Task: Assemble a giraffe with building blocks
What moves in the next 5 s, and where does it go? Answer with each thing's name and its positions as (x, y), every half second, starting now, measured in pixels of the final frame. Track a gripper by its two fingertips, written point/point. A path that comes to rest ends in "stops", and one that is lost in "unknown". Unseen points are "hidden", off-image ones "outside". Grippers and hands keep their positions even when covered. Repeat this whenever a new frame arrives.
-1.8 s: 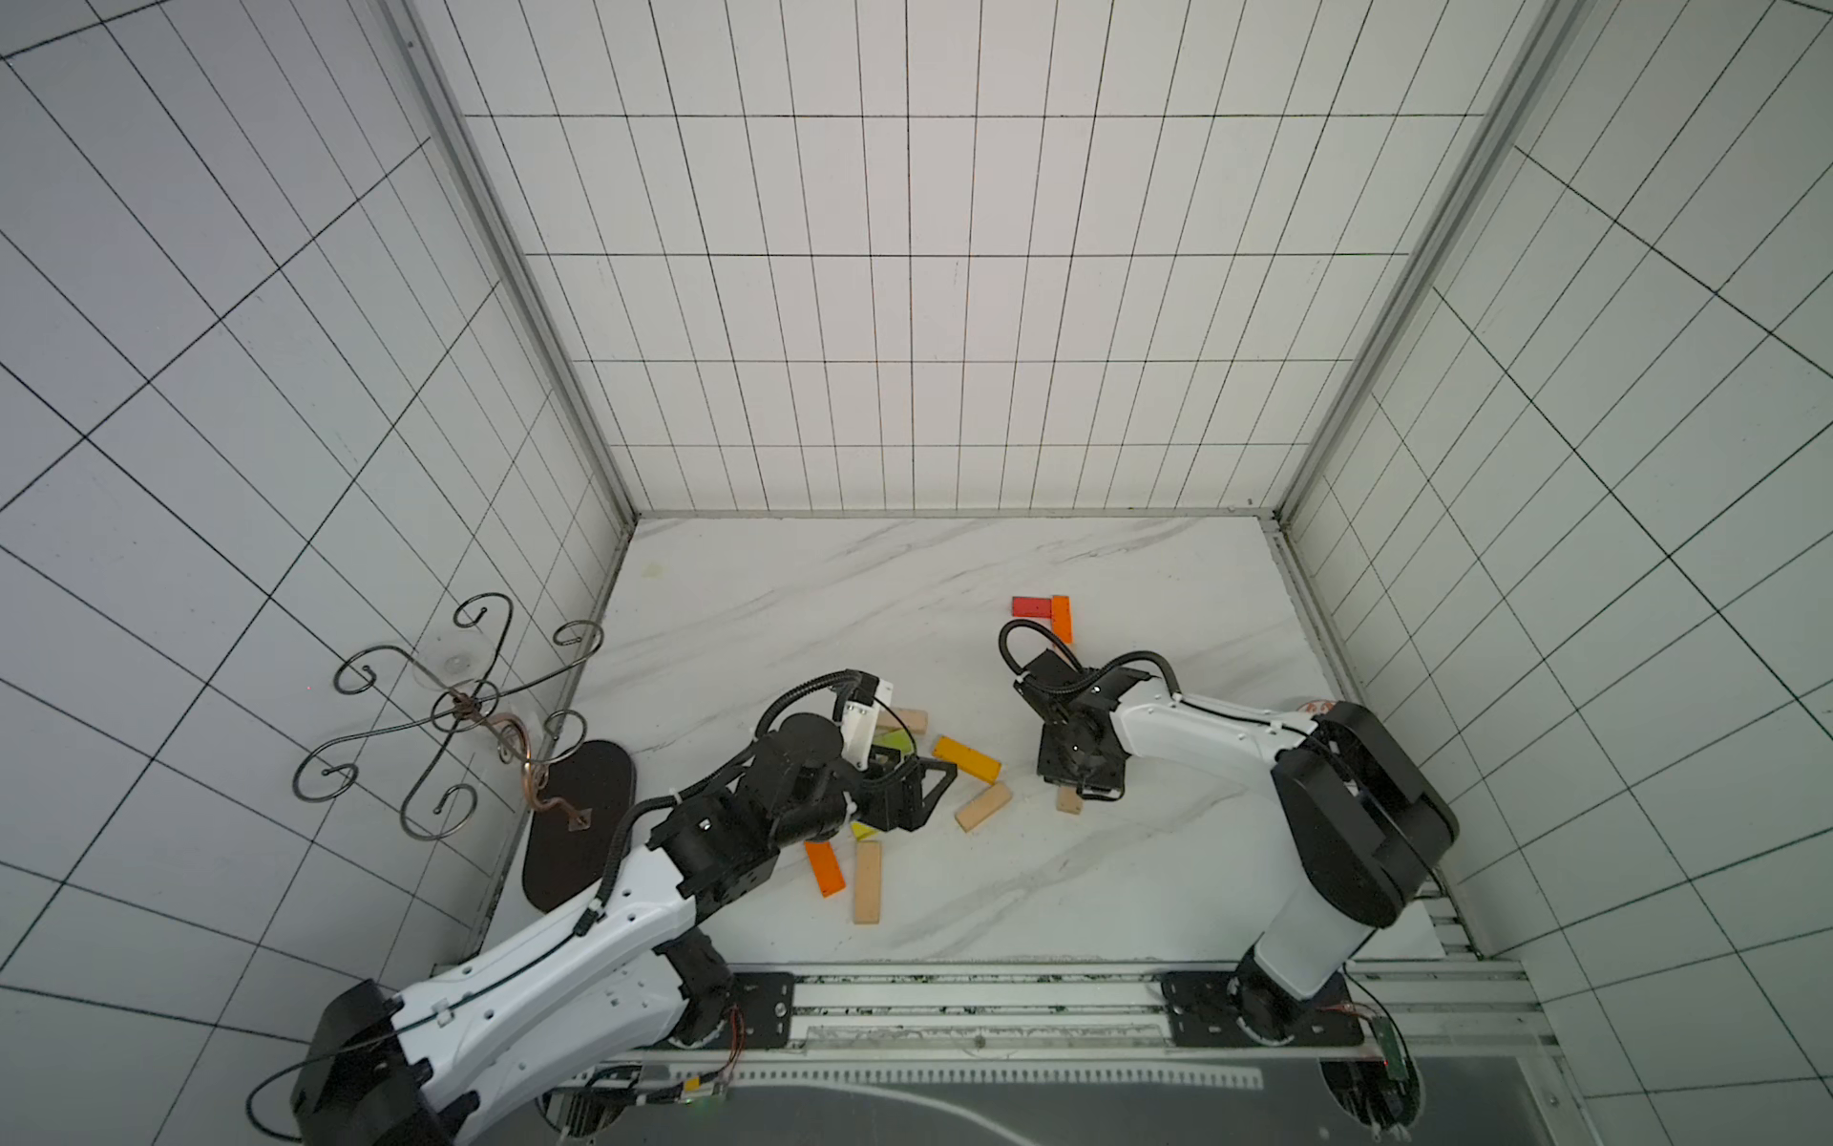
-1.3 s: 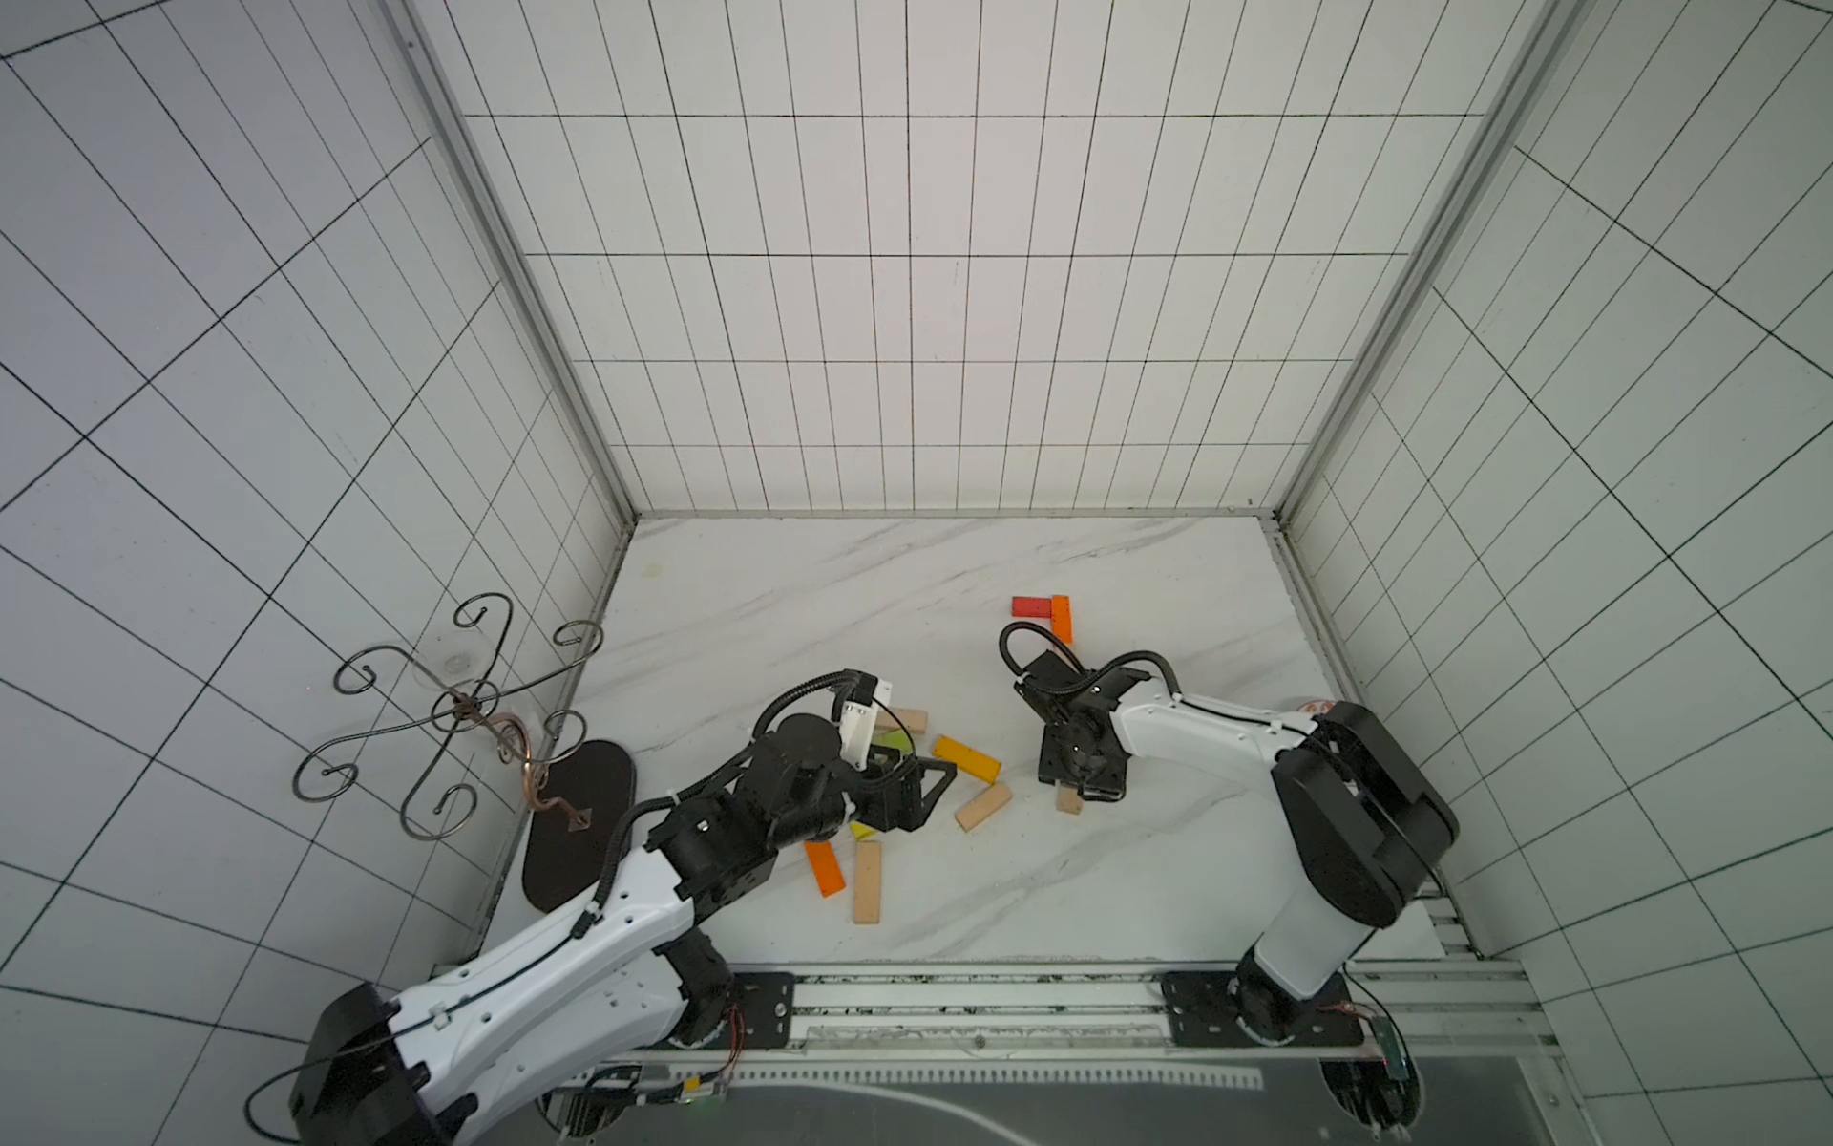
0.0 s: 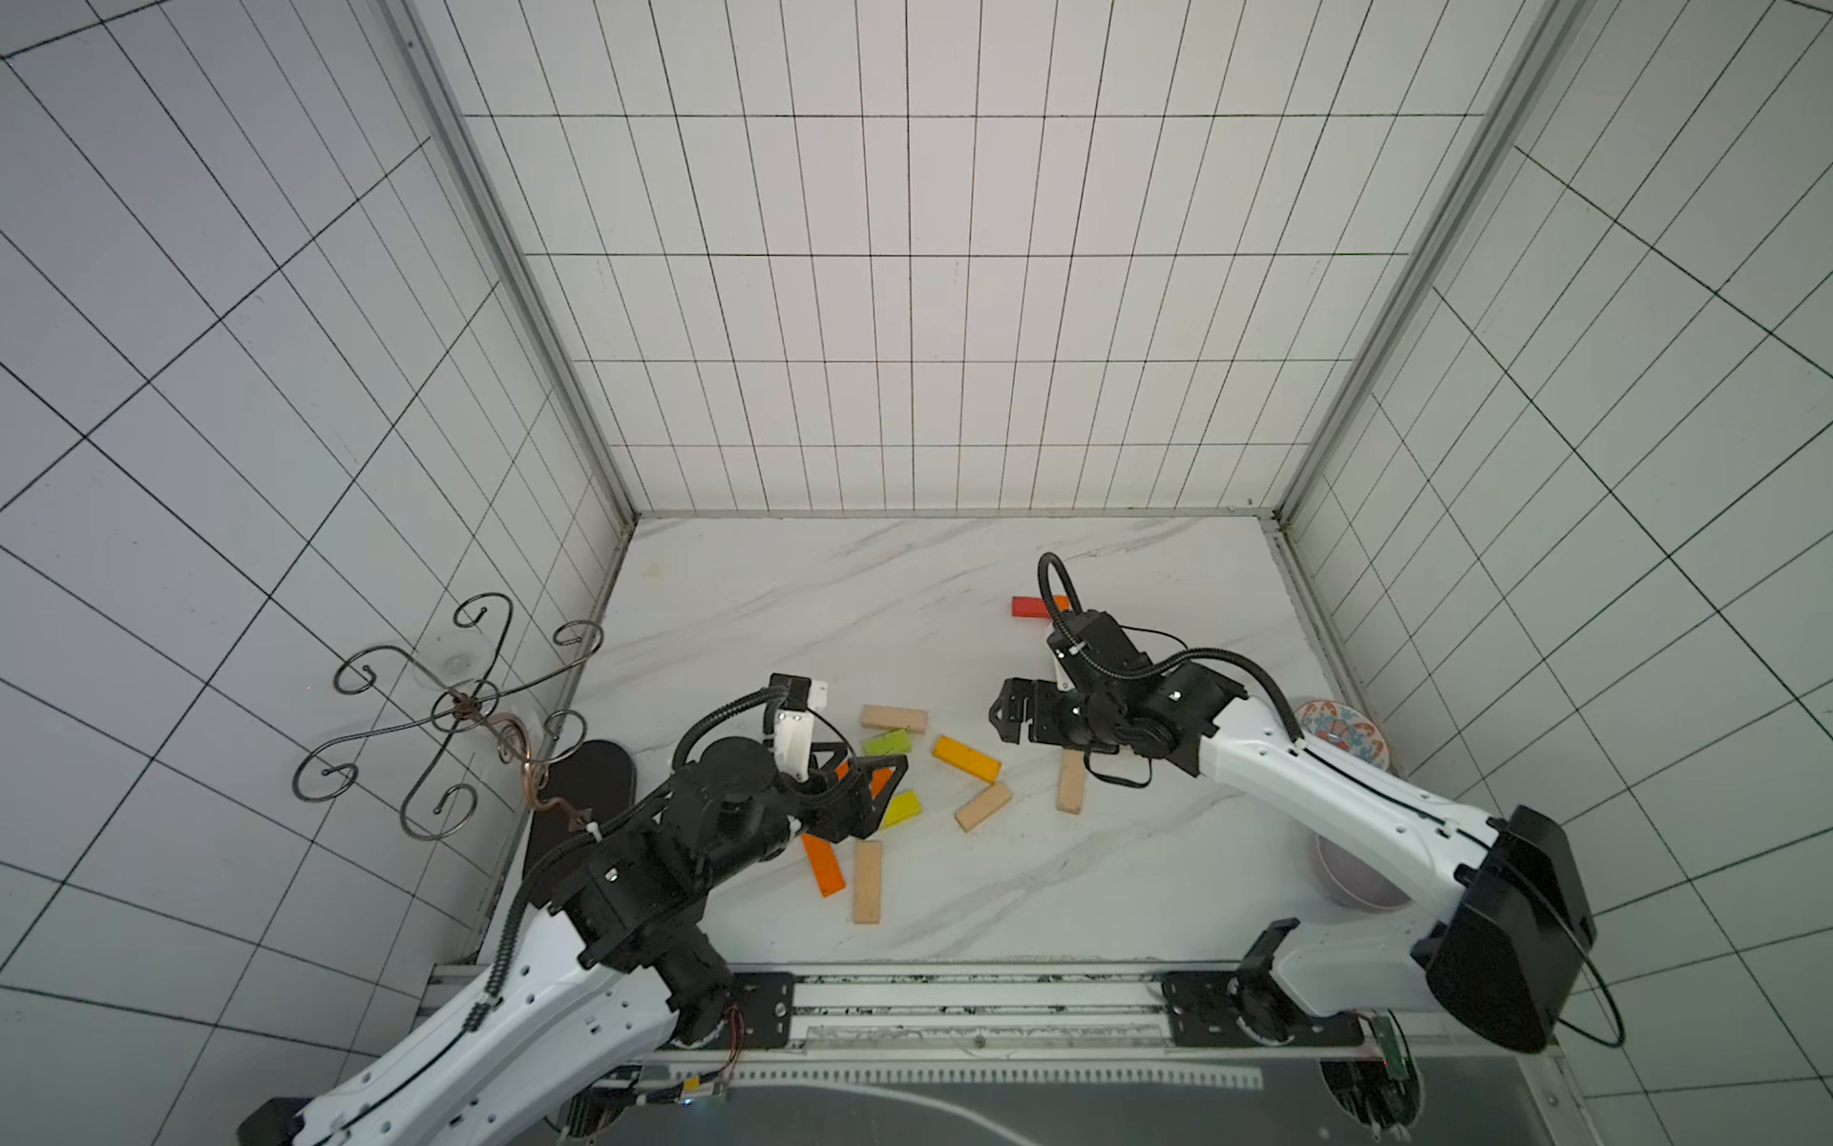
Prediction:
natural wooden block: (868, 880) (868, 880) (868, 880) (870, 882) (880, 862) (1033, 799) (1116, 772) (1171, 711) (1226, 699) (1220, 776) (1206, 811)
robot's left gripper: (847, 748)/(904, 761) (748, 743)/(806, 743) (721, 757)/(777, 753) (717, 761)/(775, 757) (718, 761)/(776, 756) (785, 750)/(843, 748) (881, 754)/(936, 758) (890, 737)/(943, 750) stops
robot's right gripper: (990, 717)/(1057, 725) (922, 845)/(975, 840) (853, 867)/(905, 860) (854, 873)/(892, 866) (865, 861)/(889, 857) (1021, 773)/(1043, 776) (1115, 760)/(1137, 766) (1153, 681)/(1176, 681) (1207, 685)/(1229, 679) (1201, 770)/(1220, 762) (1192, 806)/(1210, 799)

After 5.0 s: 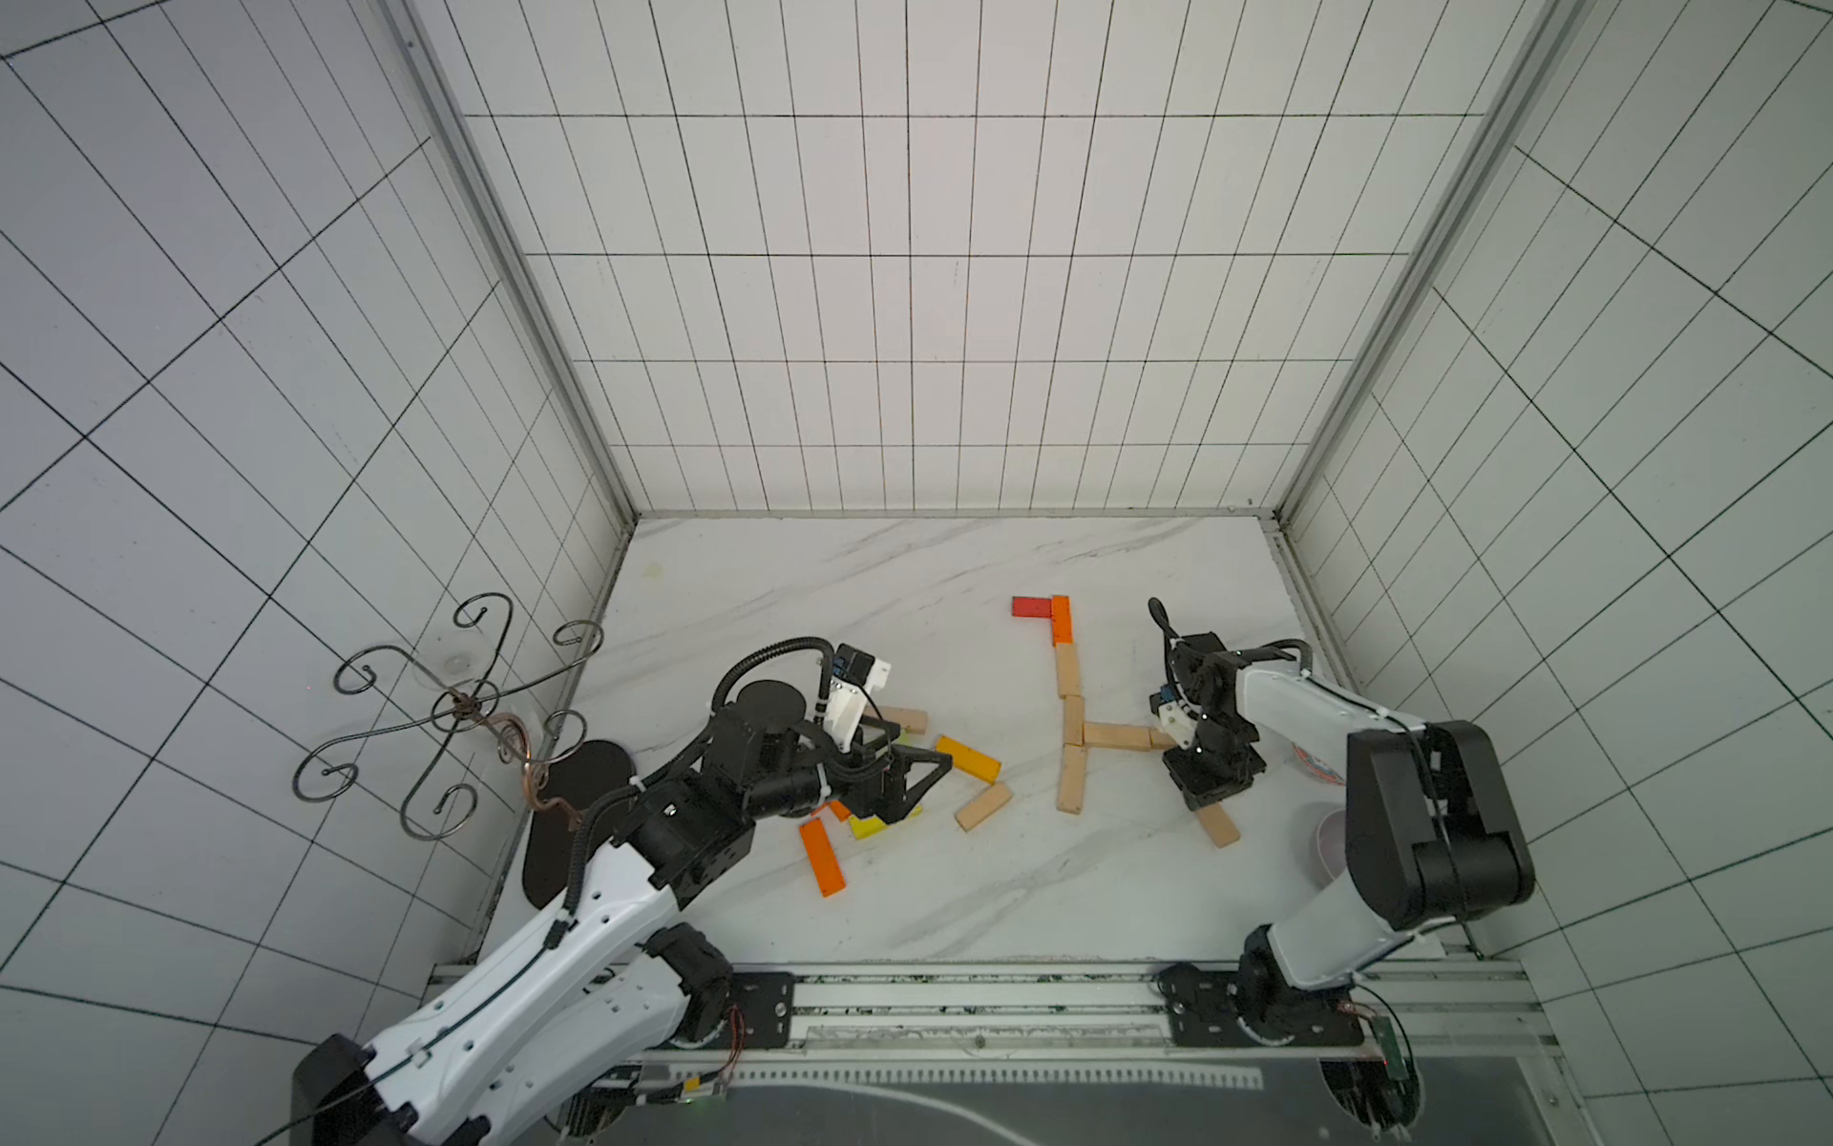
robot's right gripper: (1192, 806)/(1210, 799) (1188, 813)/(1211, 803) (1193, 807)/(1209, 801) (1193, 799)/(1210, 793) (1192, 790)/(1208, 785) (1192, 781)/(1209, 776) (1191, 774)/(1208, 769) (1190, 774)/(1210, 768) (1185, 771)/(1215, 762) (1193, 743)/(1226, 732) (1193, 695)/(1229, 686)

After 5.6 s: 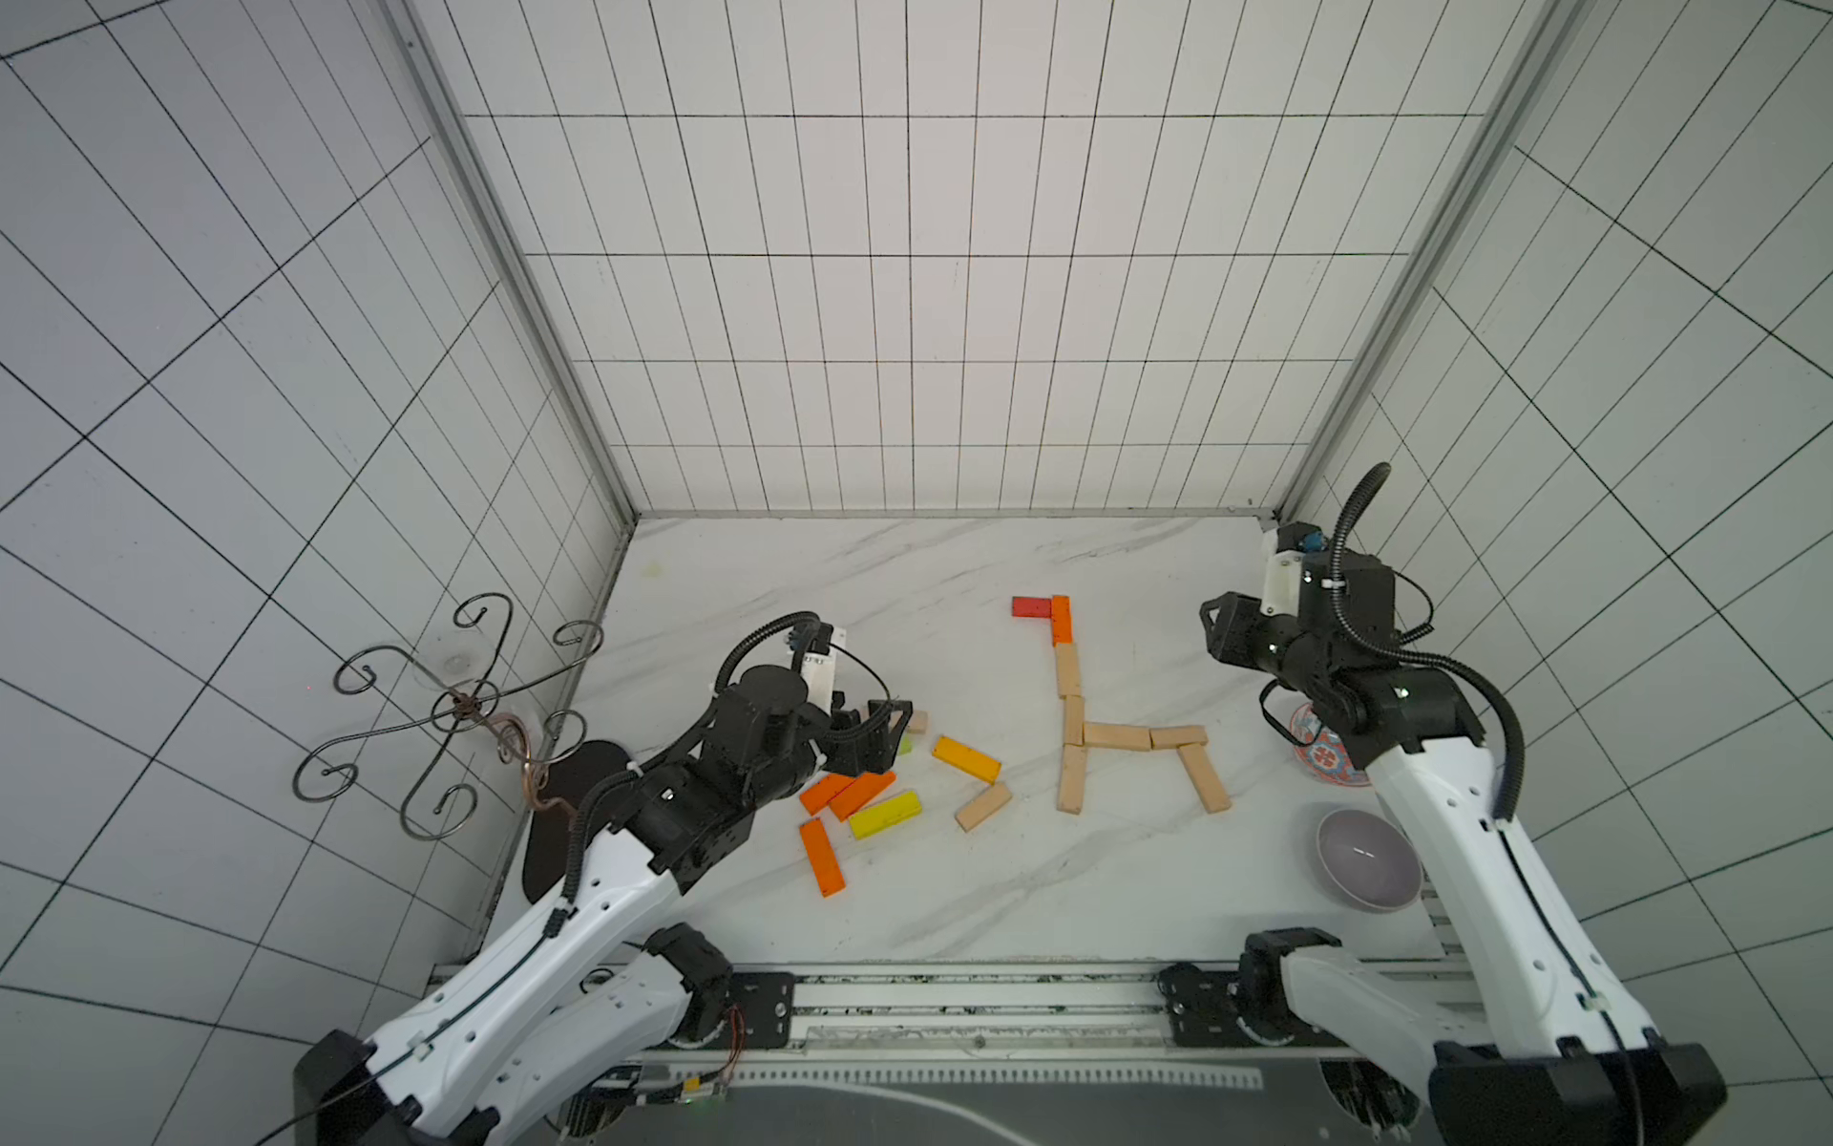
short green block: hidden hidden hidden (888, 748) (888, 748) hidden hidden hidden hidden (868, 605) (868, 605)
robot's left gripper: (845, 697)/(908, 707) (829, 705)/(893, 710) (845, 725)/(902, 730) (860, 725)/(914, 732) (863, 740)/(917, 738) (861, 745)/(904, 745) (859, 730)/(901, 733) (871, 617)/(911, 620) (855, 601)/(890, 603) (853, 596)/(895, 599) (844, 573)/(899, 574)
robot's right gripper: (1201, 608)/(1233, 616) (1087, 704)/(1118, 705) (1057, 728)/(1087, 724) (1051, 732)/(1079, 726) (1053, 735)/(1081, 728) (1054, 741)/(1081, 734) stops

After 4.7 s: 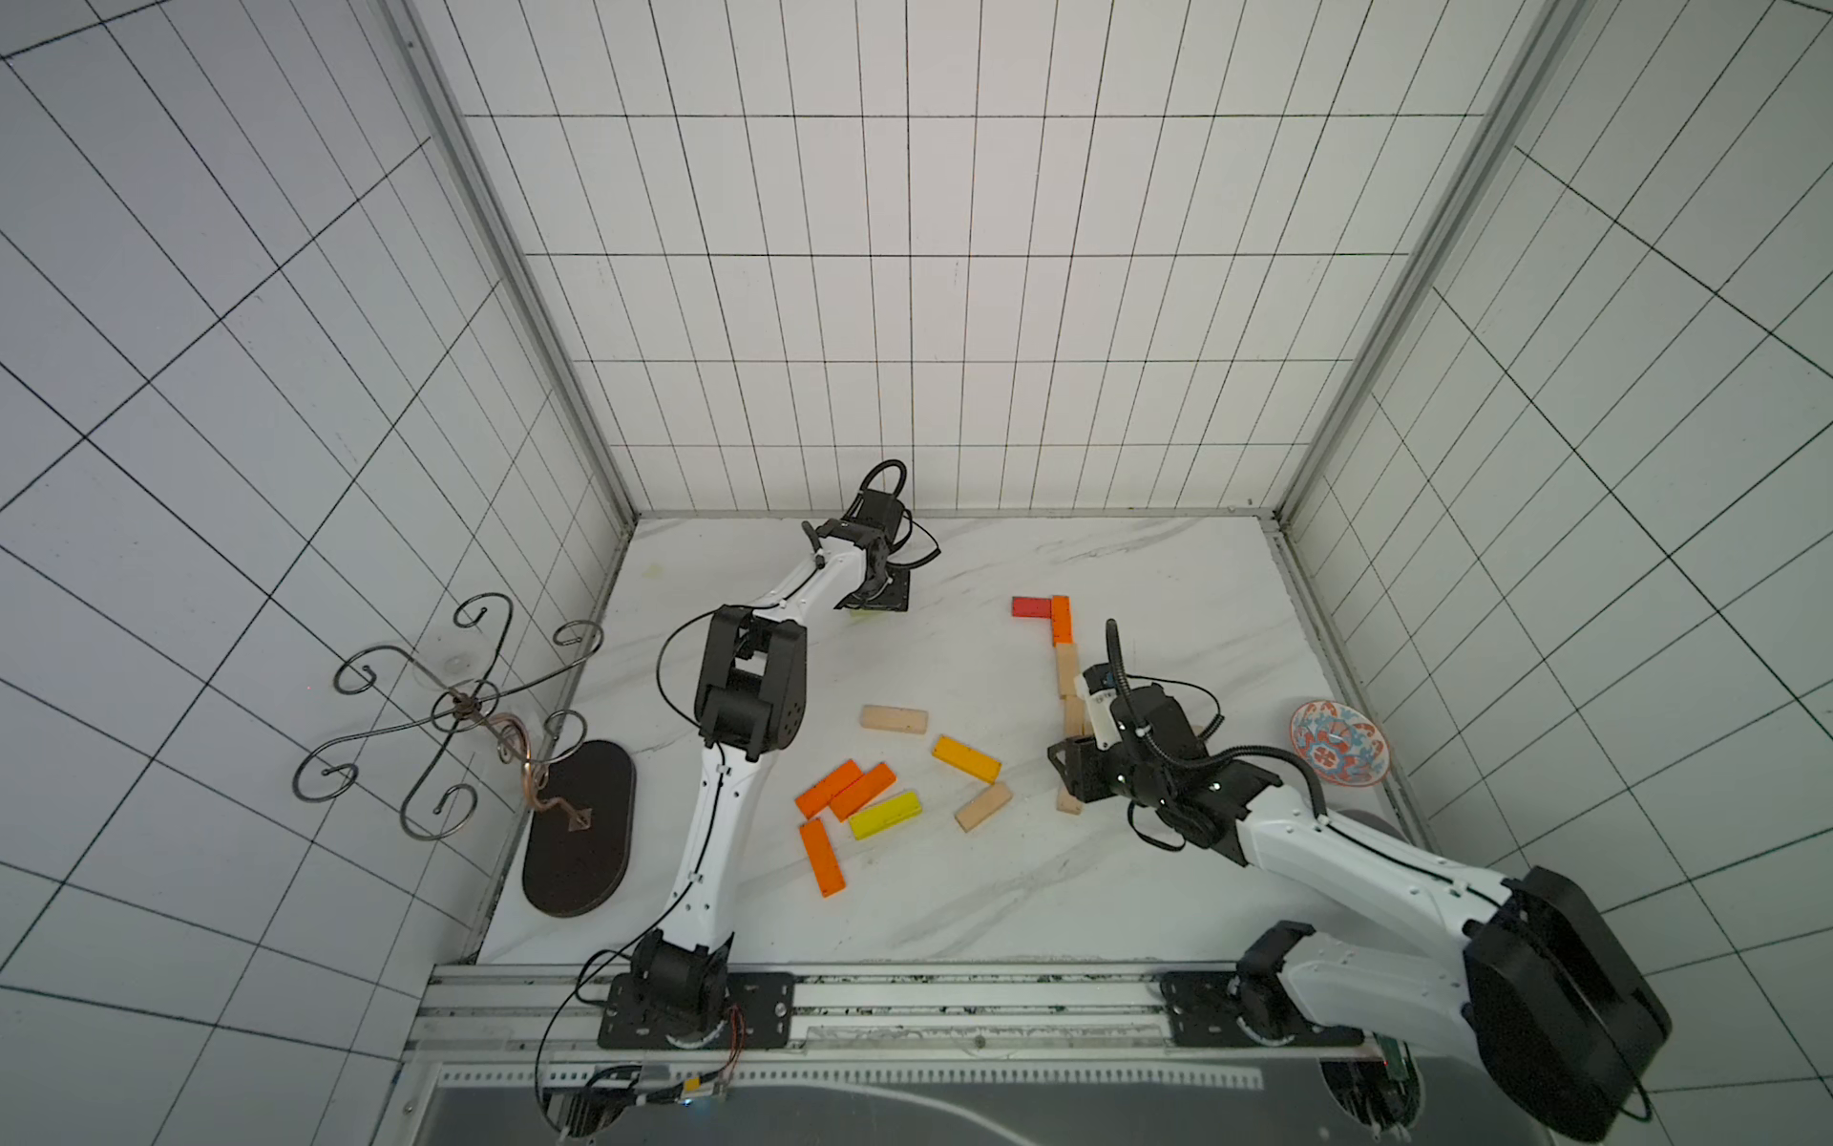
natural wooden block: (894, 719) (894, 719) (894, 719) (894, 719) (894, 719) (894, 719) (901, 706) (922, 639) hidden hidden hidden
robot's left gripper: (851, 597)/(898, 600) (828, 532)/(889, 530) (766, 592)/(834, 593) (704, 626)/(778, 621) (707, 650)/(779, 643) (708, 654)/(781, 646) (709, 654)/(781, 647) (719, 654)/(789, 645) stops
robot's right gripper: (1048, 752)/(1076, 746) (1051, 755)/(1081, 745) (1006, 720)/(1028, 694) (934, 708)/(948, 676) (902, 721)/(915, 689) (886, 726)/(900, 693) (890, 732)/(901, 708) (911, 651)/(924, 644) (901, 606)/(915, 604) stops

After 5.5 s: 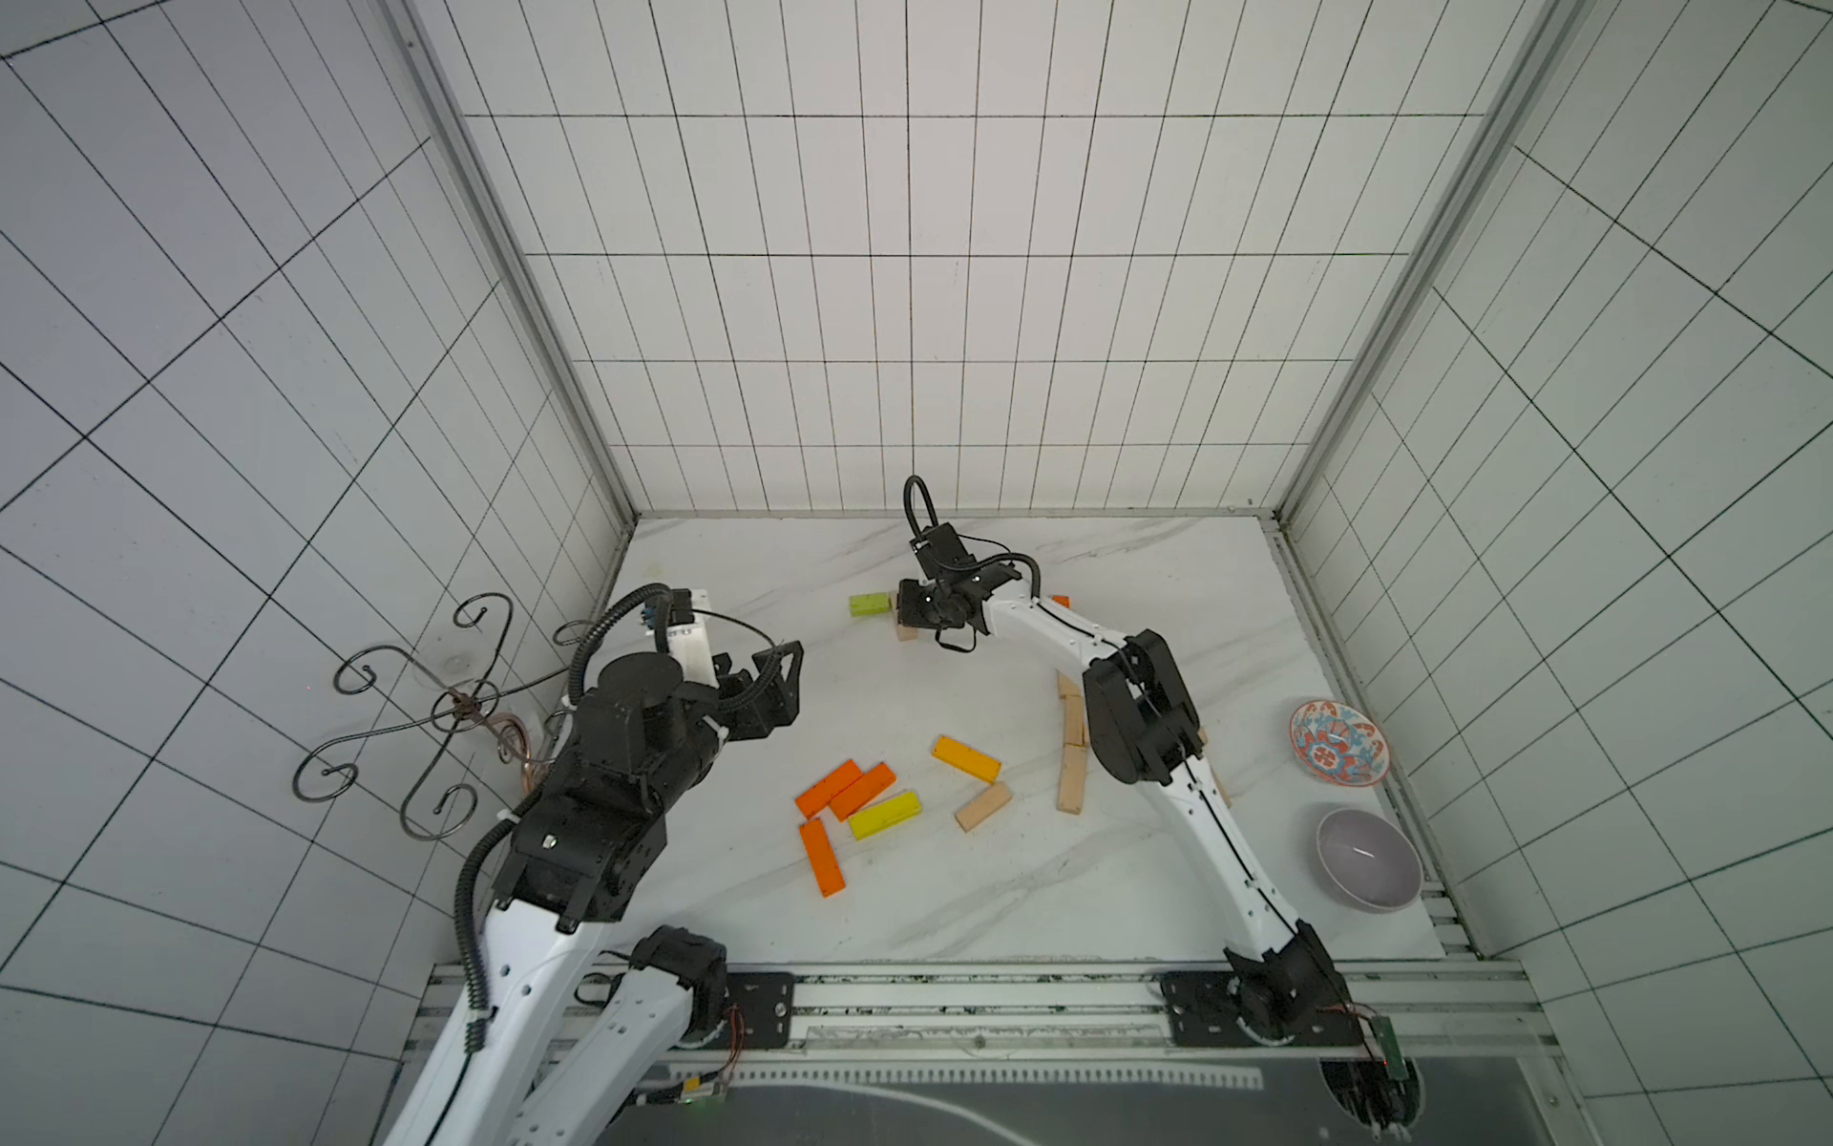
amber yellow block: (965, 759) (965, 759) (965, 759) (965, 759) (965, 759) (965, 759) (965, 759) (964, 759) (946, 741) (917, 702) (904, 685)
robot's left gripper: (732, 657)/(799, 647) (731, 657)/(798, 647) (731, 657)/(798, 647) (733, 658)/(800, 648) (738, 667)/(804, 657) (784, 709)/(846, 702) (789, 711)/(851, 702) (785, 710)/(847, 702) stops
robot's right gripper: (899, 607)/(912, 608) (896, 607)/(909, 608) (893, 607)/(909, 608) (890, 603)/(914, 603) (913, 576)/(941, 569) (955, 705)/(982, 683) (961, 792)/(994, 761) (968, 796)/(1001, 764) (945, 753)/(959, 745) (907, 704)/(924, 702) (889, 687)/(917, 687)

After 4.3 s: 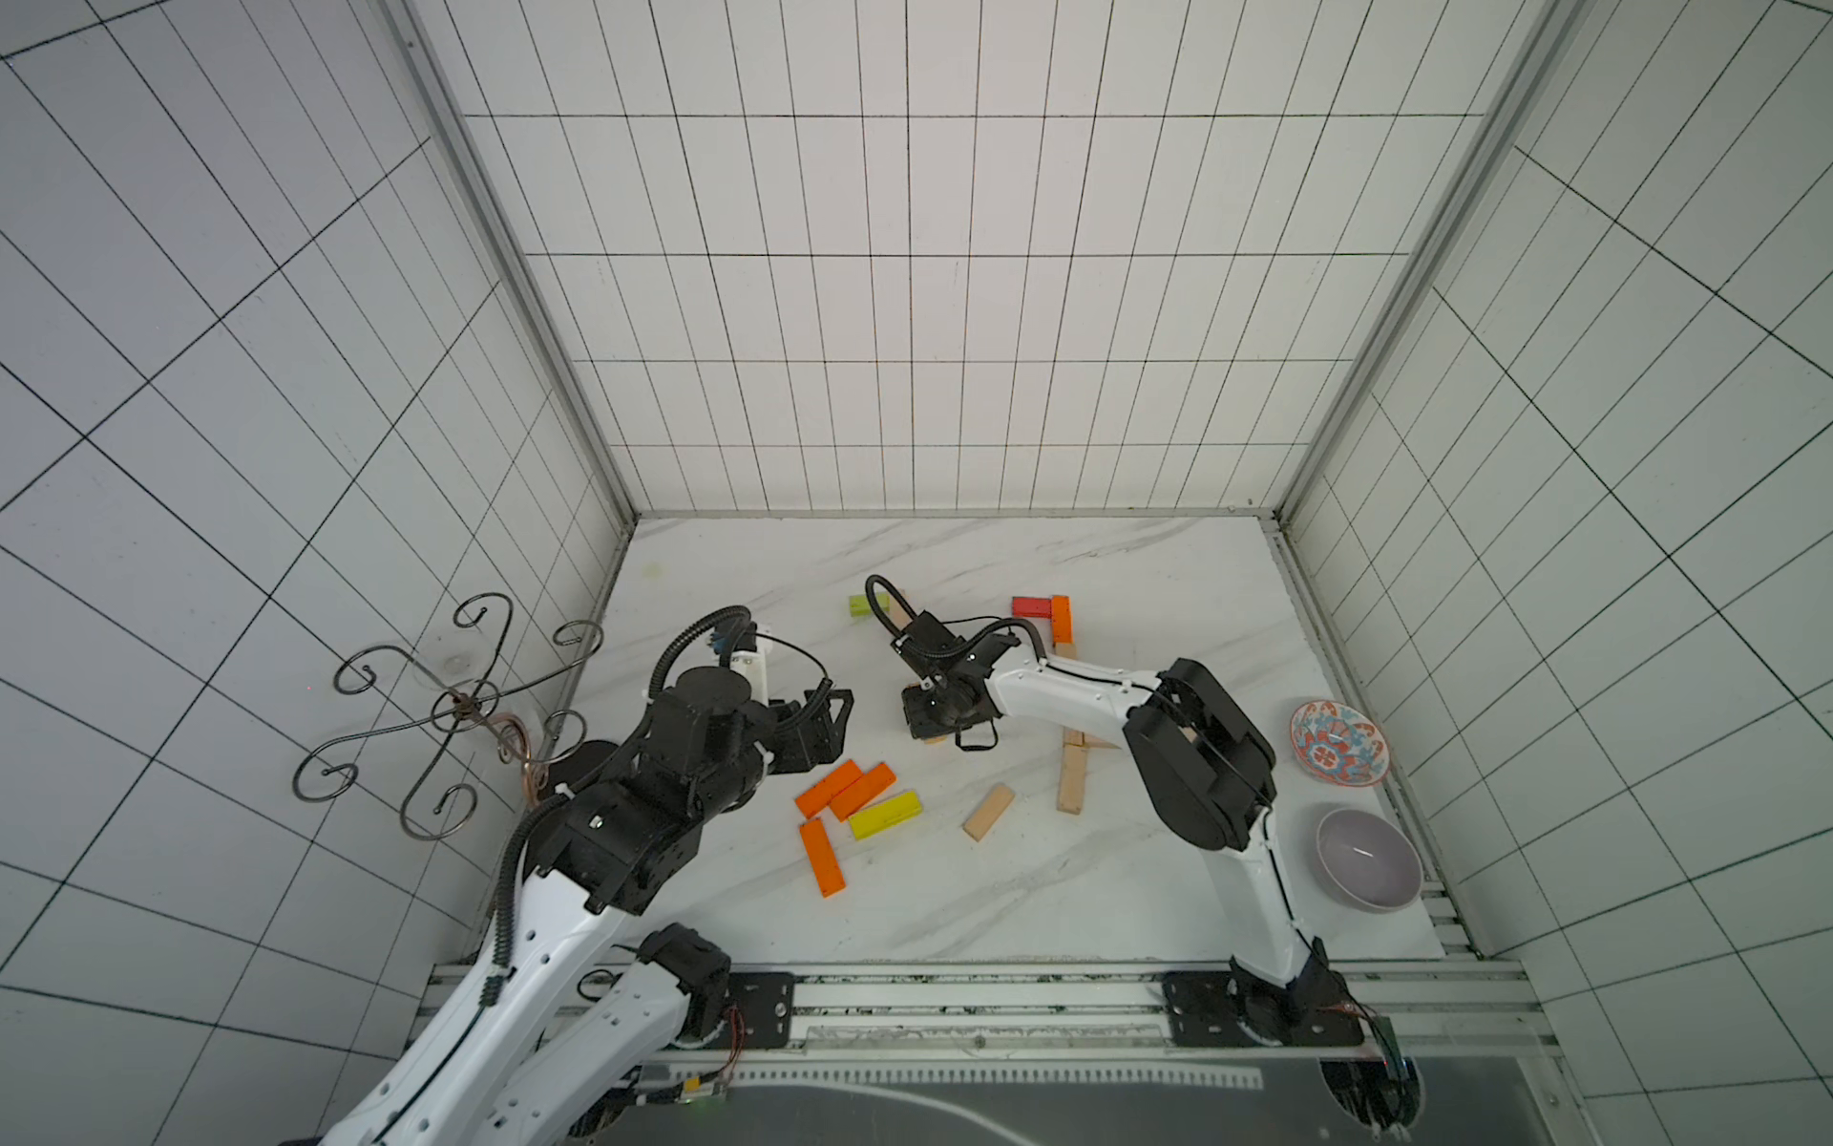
amber yellow block: (925, 713) (905, 685) (902, 685) (902, 682) (903, 674) stops
robot's right gripper: (920, 721)/(936, 717) (894, 687)/(913, 687) (889, 688)/(919, 689) (895, 679)/(915, 680) (897, 667)/(914, 669) (897, 662)/(913, 664) (900, 660)/(916, 662) (900, 658)/(916, 660) (898, 658)/(919, 661) (899, 660)/(926, 663) (895, 620)/(926, 623)

